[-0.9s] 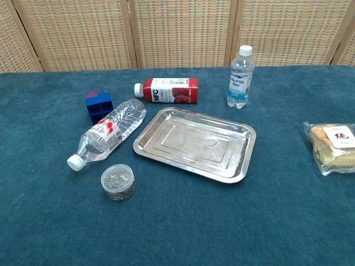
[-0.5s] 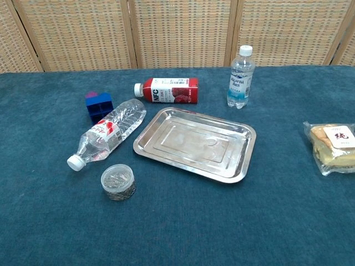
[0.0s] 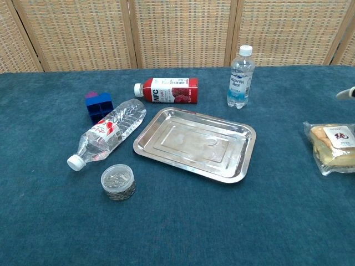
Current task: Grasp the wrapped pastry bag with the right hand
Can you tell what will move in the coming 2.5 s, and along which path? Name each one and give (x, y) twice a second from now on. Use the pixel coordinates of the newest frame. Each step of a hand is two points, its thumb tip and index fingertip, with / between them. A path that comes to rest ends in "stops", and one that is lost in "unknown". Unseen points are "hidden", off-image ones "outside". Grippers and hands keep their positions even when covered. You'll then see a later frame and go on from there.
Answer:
wrapped pastry bag: (335, 147) (337, 148) (314, 132) (221, 115) (189, 139) (189, 139)
right robot hand: (354, 149)/(337, 97) (348, 163)/(307, 116) (315, 141)/(289, 115) (220, 124)/(196, 101) (192, 137)/(166, 113) (245, 102)/(200, 39)

